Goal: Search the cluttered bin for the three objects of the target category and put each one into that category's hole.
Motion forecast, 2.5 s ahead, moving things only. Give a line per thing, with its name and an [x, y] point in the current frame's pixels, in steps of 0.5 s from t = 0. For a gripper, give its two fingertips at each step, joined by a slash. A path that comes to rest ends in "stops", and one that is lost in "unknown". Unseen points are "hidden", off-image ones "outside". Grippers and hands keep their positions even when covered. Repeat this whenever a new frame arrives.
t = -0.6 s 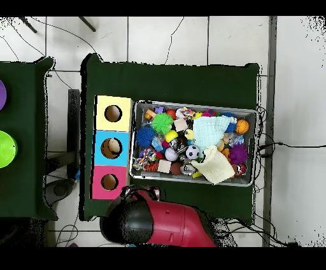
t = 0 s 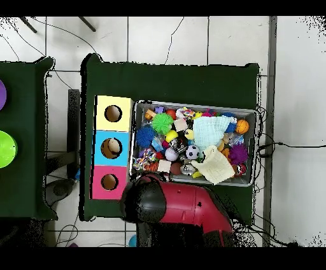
gripper: [149, 172]/[160, 171] [152, 165]/[163, 164] [154, 163]/[165, 161] [154, 161]/[165, 158] [151, 155]/[161, 152] [146, 148]/[156, 145]

